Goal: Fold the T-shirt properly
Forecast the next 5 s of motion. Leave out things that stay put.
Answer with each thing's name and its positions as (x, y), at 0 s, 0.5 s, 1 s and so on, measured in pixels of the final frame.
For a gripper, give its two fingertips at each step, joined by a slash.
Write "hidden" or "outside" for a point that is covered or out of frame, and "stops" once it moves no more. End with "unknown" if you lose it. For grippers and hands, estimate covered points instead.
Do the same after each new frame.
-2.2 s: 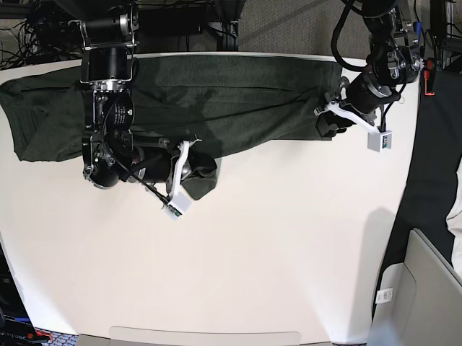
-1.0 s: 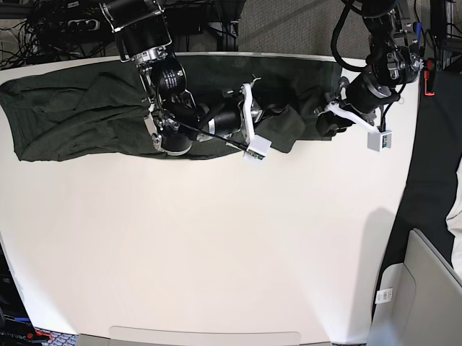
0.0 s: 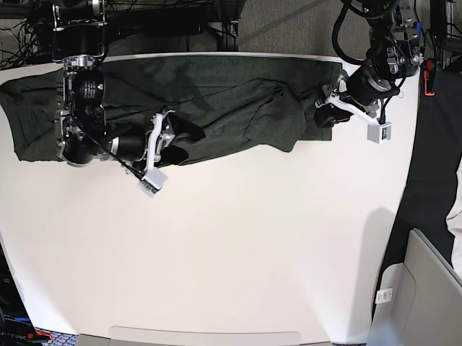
dark green T-shirt: (166, 107) (166, 107) (166, 107) (164, 107) (163, 107) (158, 109) (141, 110) (117, 110) (110, 111) (108, 111) (106, 110)
robot's left gripper: (333, 119)/(318, 123) (350, 113)/(332, 116) (343, 110)/(325, 112) (329, 106)/(311, 106) (304, 103)/(292, 103) (300, 121)/(296, 120) (257, 128)/(254, 127) (189, 127)/(185, 126) (167, 138)/(163, 137) (145, 136)/(141, 133) (143, 133)/(133, 126)
robot's right gripper: (199, 131)/(185, 149) (148, 123)/(133, 139) (124, 122)/(108, 137) (123, 121)/(107, 136) (121, 121)/(104, 136) (101, 121)/(84, 135) (81, 126)/(80, 127) (80, 127)/(79, 127) (73, 127)/(72, 128) stops

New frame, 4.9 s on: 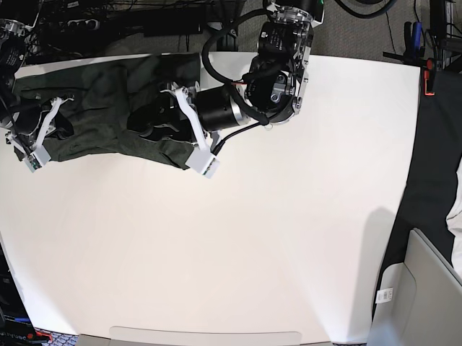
robot's left gripper: (142, 132)/(132, 125) (195, 122)/(185, 115) (245, 128)/(235, 123) (244, 128)/(234, 123) (244, 128)/(233, 123) (243, 125)/(233, 120) (237, 125)/(226, 120) (224, 119)/(213, 113) (210, 108)/(200, 101) (210, 107)/(200, 100) (209, 101)/(199, 96)
robot's right gripper: (71, 127)/(70, 128) (116, 128)/(116, 129) (138, 113)/(123, 132) (134, 107)/(118, 124) (130, 106)/(128, 108) (101, 142)/(99, 143) (90, 150)/(88, 151) (86, 138)/(67, 152) (19, 126)/(4, 135) outside (4, 126)/outside

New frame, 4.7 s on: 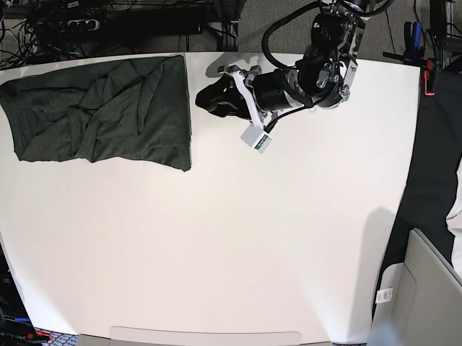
dark green T-shirt: (102, 112) (102, 112) (102, 112) (101, 112) (100, 113) (100, 113) (100, 113) (100, 113) (100, 113) (116, 115) (129, 118)
robot's left gripper: (209, 107)/(199, 100) (211, 109)/(201, 105) (199, 109)/(190, 106) (177, 106)/(167, 102) (174, 108)/(165, 104) (202, 113)/(189, 111) (190, 116)/(176, 113) (185, 115)/(170, 112) (178, 117)/(171, 116) (196, 123)/(194, 123) (209, 131)/(208, 130)
robot's right gripper: outside (5, 127)/outside (12, 125)/outside (12, 125)/outside (10, 126)/outside (6, 127)/outside stops

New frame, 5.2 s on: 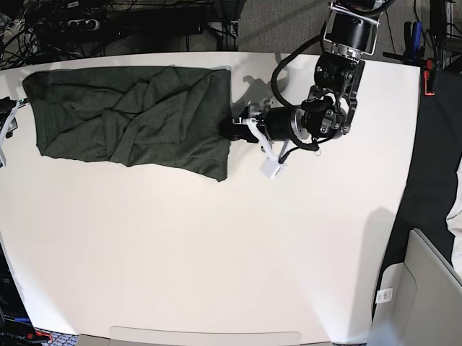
dark green T-shirt: (134, 119) (157, 123) (170, 125) (171, 125) (171, 125) (172, 125) (177, 125) (189, 127) (202, 129) (214, 129) (225, 128)
robot's left gripper: (222, 132)/(220, 131) (260, 137)/(258, 137) (261, 133)/(259, 133) (259, 133)/(258, 133) (259, 132)/(258, 132) (259, 132)/(257, 132) (259, 132)/(257, 132) (255, 129)/(252, 129) (259, 131)/(254, 131) (260, 129)/(256, 129) (263, 130)/(258, 130)
robot's right gripper: (8, 128)/outside (8, 127)/outside (54, 108)/(39, 112) (69, 111)/(55, 113) (92, 121)/(78, 123) (116, 123)/(103, 127) (102, 124)/(100, 124) (95, 138)/(93, 138) (165, 153)/(163, 153) (230, 151)/(229, 152) (257, 133)/(256, 134)

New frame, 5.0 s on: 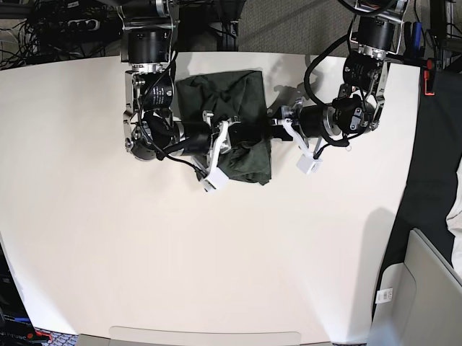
robot's left gripper: (263, 130)/(258, 130) (267, 128)/(262, 128) (276, 130)/(271, 130) (291, 133)/(286, 134) stops
robot's right gripper: (257, 133)/(256, 134) (254, 134)/(250, 137) (250, 147)/(234, 160) (202, 134)/(186, 147) (241, 125)/(229, 137) (272, 113)/(270, 116) (272, 117)/(267, 126) (237, 125)/(224, 144) (239, 121)/(232, 133) (267, 119)/(266, 121) (269, 88)/(268, 95)

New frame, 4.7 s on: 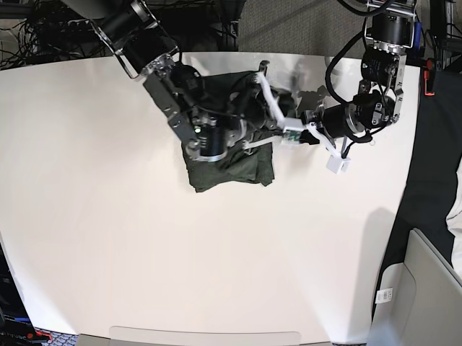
robot's left gripper: (291, 135)/(287, 136) (291, 136)/(287, 136) (309, 146)/(304, 147) (313, 140)/(308, 141) (308, 131)/(303, 131) (309, 131)/(303, 131) (310, 130)/(304, 130) (313, 132)/(307, 133) (313, 138)/(307, 139) stops
robot's right gripper: (282, 92)/(282, 95) (267, 91)/(260, 120) (246, 130)/(231, 159) (234, 157)/(226, 171) (237, 174)/(230, 193) (242, 176)/(238, 199) (242, 191)/(243, 215) (232, 159)/(235, 182) (230, 151)/(233, 174) (218, 152)/(219, 165) (225, 163)/(226, 173)

